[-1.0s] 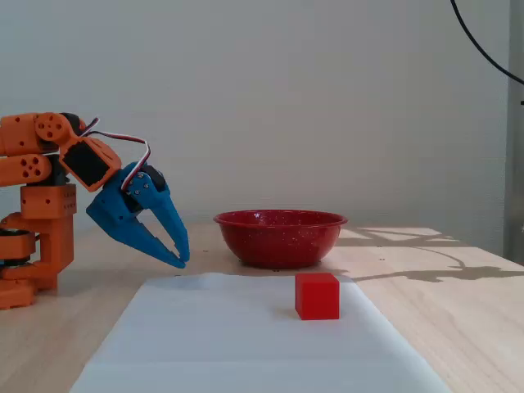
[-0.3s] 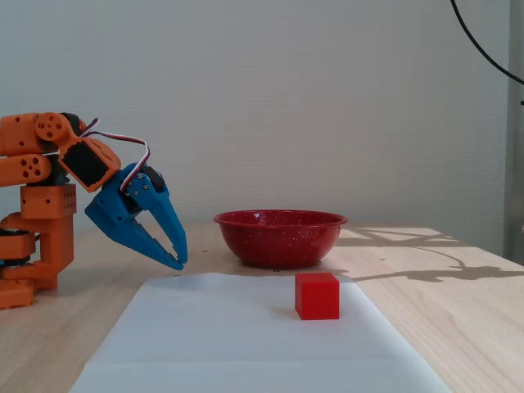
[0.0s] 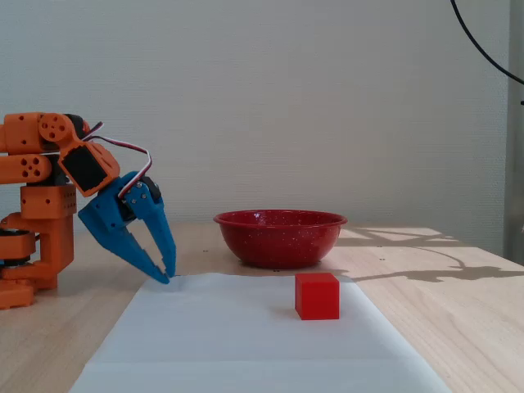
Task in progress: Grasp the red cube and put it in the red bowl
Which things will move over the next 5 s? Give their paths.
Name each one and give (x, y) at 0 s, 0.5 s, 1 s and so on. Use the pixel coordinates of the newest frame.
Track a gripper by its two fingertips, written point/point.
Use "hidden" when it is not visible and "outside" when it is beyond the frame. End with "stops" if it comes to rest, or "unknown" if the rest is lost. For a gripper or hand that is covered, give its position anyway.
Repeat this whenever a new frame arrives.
red cube: (317, 296) (317, 296) (317, 296) (317, 296) (317, 296) (317, 296) (317, 296) (317, 296) (313, 293) (298, 254) (288, 158)
blue gripper: (167, 282)/(171, 276) (159, 233)/(164, 227) (185, 196)/(192, 191) (224, 206)/(289, 190) (240, 239)/(330, 215) (250, 274)/(354, 244) (266, 304)/(380, 264) (281, 310)/(387, 272) (276, 309)/(353, 298) (276, 271)/(321, 267) (270, 177)/(310, 166)

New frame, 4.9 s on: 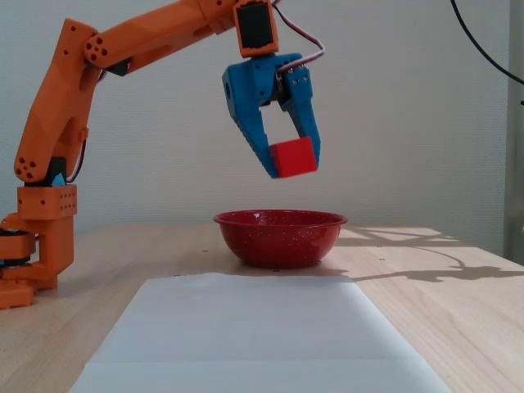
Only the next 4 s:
red cube: (293, 157) (269, 159) (250, 160) hidden hidden hidden hidden hidden hidden
blue gripper: (274, 177)/(316, 167) (254, 176)/(287, 164) (239, 179)/(263, 166) (245, 193)/(258, 188) (233, 128)/(238, 122) (208, 160)/(212, 153) (214, 211)/(216, 204) (205, 243)/(208, 236) (187, 262)/(191, 255)

